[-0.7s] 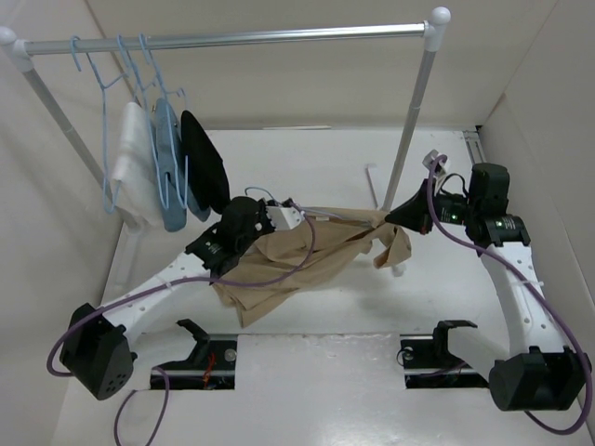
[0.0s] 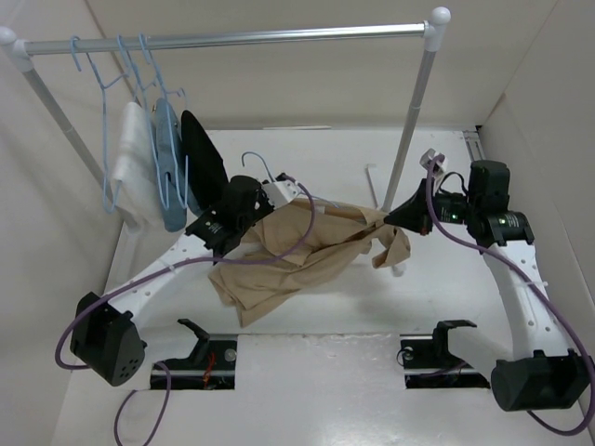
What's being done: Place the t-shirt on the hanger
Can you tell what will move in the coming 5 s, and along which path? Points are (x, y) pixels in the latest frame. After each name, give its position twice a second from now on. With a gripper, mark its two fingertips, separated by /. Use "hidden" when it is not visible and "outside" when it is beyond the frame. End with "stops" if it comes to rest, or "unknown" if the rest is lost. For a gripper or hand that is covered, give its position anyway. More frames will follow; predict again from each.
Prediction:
tan t-shirt: (297, 253) (297, 253) (303, 259) (307, 260) (307, 260) (305, 262) (318, 265) (339, 259) (368, 240) (387, 231) (399, 238)
light blue wire hanger: (282, 195) (282, 196) (299, 206) (314, 217) (316, 218) (318, 211) (338, 209) (365, 193) (394, 160) (409, 151) (426, 163)
robot's left gripper: (257, 194)/(258, 196) (255, 191)/(255, 193) (280, 207)/(281, 209) (290, 223)/(291, 224) (294, 222)/(295, 224) (289, 215)/(290, 217) (297, 209)/(298, 211) (267, 181)/(282, 212) (259, 153)/(284, 185) (270, 148)/(292, 183) (298, 184)/(299, 186)
robot's right gripper: (385, 218)/(385, 218) (385, 221)/(385, 221) (367, 218)/(367, 218) (372, 220)/(384, 195) (330, 229)/(341, 202) (328, 214)/(328, 214) (358, 214)/(358, 214) (382, 207)/(382, 207) (412, 156)/(412, 156) (430, 162)/(430, 162) (444, 174)/(444, 174)

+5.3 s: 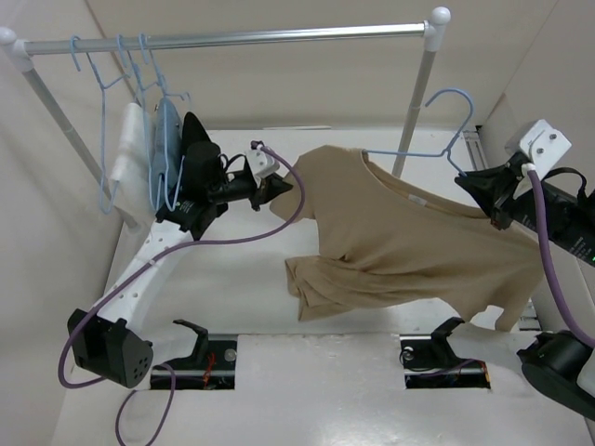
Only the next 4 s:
tan t-shirt: (404, 237) (392, 206) (385, 167) (378, 160) (374, 166) stops
light blue wire hanger: (439, 162) (428, 117) (415, 72) (397, 73) (388, 88) stops
robot's left gripper: (291, 184)/(291, 185) (271, 164)/(290, 196) (260, 170)/(282, 199) (258, 175)/(281, 204) (259, 177)/(282, 206) (256, 188)/(280, 215) (245, 215)/(270, 238) (233, 223)/(261, 242) (221, 226)/(252, 240)
robot's right gripper: (460, 172)/(460, 172) (441, 138)/(441, 138) (436, 73)/(436, 73) (399, 92)/(399, 92) (389, 107)/(434, 86) (406, 165)/(447, 130) (328, 280)/(336, 244) (336, 280)/(357, 256) (344, 280)/(372, 267)

